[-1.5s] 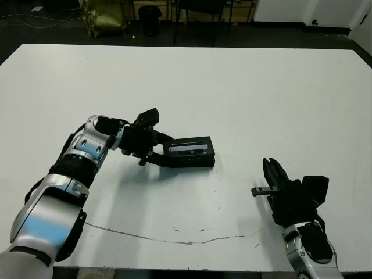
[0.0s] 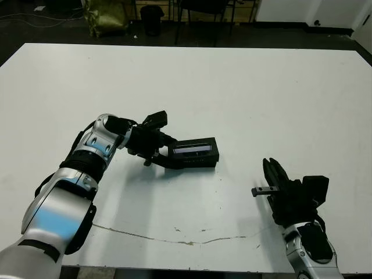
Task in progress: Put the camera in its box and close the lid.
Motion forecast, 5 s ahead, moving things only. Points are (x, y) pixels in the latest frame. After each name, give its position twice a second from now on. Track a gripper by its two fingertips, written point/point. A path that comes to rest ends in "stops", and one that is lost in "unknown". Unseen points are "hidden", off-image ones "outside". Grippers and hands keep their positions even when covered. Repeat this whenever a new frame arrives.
left gripper: (182, 144)/(184, 167) (183, 145)/(184, 168) (184, 146)/(185, 170) (187, 146)/(184, 180) (175, 146)/(172, 180) (149, 122)/(154, 155) (123, 81)/(143, 107) (194, 119)/(204, 124) (198, 134)/(203, 135) (194, 142)/(199, 143) (186, 141)/(190, 143)

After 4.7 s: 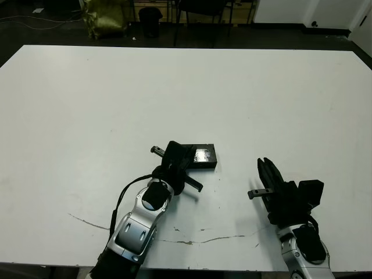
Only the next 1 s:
left gripper: (193, 145)/(197, 146) (181, 139)/(185, 140) (169, 133)/(173, 134)

